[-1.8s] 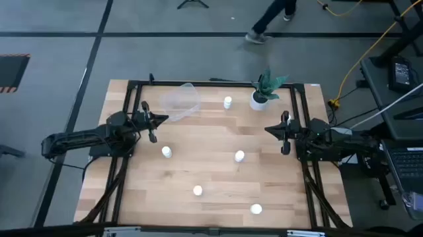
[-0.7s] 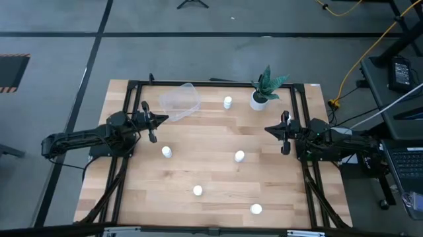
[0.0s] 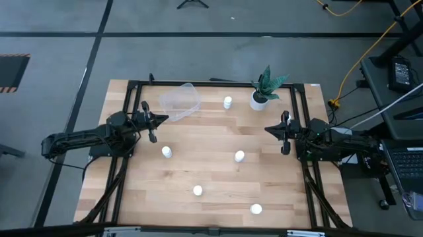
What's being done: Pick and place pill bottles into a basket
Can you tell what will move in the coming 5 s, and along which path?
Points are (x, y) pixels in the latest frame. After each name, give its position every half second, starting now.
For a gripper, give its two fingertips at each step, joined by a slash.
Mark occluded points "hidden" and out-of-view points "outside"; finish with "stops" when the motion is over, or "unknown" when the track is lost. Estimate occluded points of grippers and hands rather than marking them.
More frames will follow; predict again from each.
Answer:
robot's right gripper: (265, 130)/(265, 129) (265, 130)/(265, 129) (265, 130)/(265, 129) (265, 130)/(265, 129) (265, 130)/(265, 129) (265, 130)/(265, 129) (265, 130)/(265, 129) (265, 130)/(265, 129) (265, 129)/(265, 129) (267, 122)/(267, 122) (264, 114)/(264, 114)

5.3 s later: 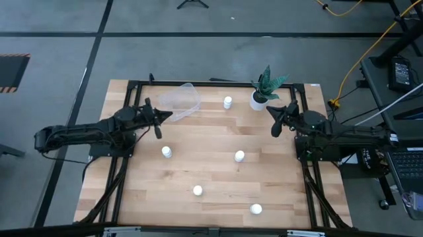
robot's right gripper: (266, 108)/(266, 108) (277, 112)/(277, 112) (289, 111)/(289, 111) (288, 110)/(288, 110) (285, 115)/(288, 114) (282, 116)/(293, 114) (280, 118)/(291, 117) (278, 125)/(288, 124) (273, 128)/(283, 127) (275, 128)/(286, 130) (276, 129)/(285, 131)

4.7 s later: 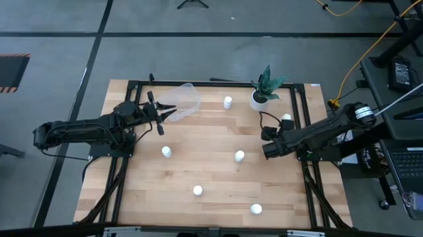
robot's right gripper: (276, 130)/(285, 132) (276, 127)/(285, 130) (278, 124)/(288, 126) (282, 123)/(293, 125) (282, 118)/(293, 119) (283, 116)/(293, 118) (283, 118)/(293, 120) (280, 118)/(289, 119) (279, 116)/(288, 118) stops

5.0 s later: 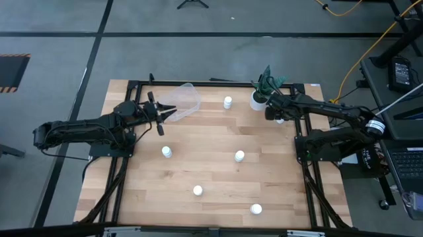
white pill bottle: (280, 117) (265, 114) (250, 112) (237, 110) (227, 113) (219, 118) (214, 117) (215, 117) (213, 118) stops
robot's left gripper: (176, 107)/(177, 110) (176, 108)/(177, 111) (176, 108)/(177, 111) (176, 108)/(177, 111) (177, 111)/(179, 120) (180, 115)/(181, 125) (187, 108)/(189, 117) (189, 109)/(190, 119) (189, 109)/(190, 119) (197, 111)/(198, 120) (207, 110)/(208, 119)
robot's right gripper: (279, 117)/(285, 117) (267, 112)/(272, 111) (250, 113)/(254, 109) (237, 114)/(239, 108) (229, 113)/(230, 107) (221, 120)/(220, 114) (216, 118)/(216, 112) (217, 119)/(217, 113) (216, 119)/(215, 112) stops

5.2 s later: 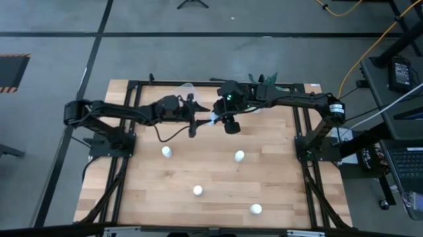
white pill bottle: (211, 118) (211, 118) (211, 118) (210, 118) (209, 117) (208, 116) (203, 108) (192, 99) (184, 94) stops
robot's left gripper: (211, 111)/(211, 120) (212, 112)/(213, 121) (212, 113)/(212, 121) (212, 112)/(213, 121) (212, 113)/(212, 120) (212, 112)/(212, 120) (207, 103)/(209, 111) (191, 94)/(194, 100) (184, 90)/(187, 96) (185, 90)/(188, 95) (186, 88)/(190, 93)
robot's right gripper: (215, 121)/(213, 114) (215, 121)/(213, 114) (213, 120)/(212, 114) (212, 120)/(211, 113) (212, 120)/(211, 113) (212, 121)/(210, 111) (216, 116)/(215, 102) (223, 107)/(223, 106) (222, 110)/(222, 109) (226, 109)/(226, 109) (227, 111)/(227, 111)

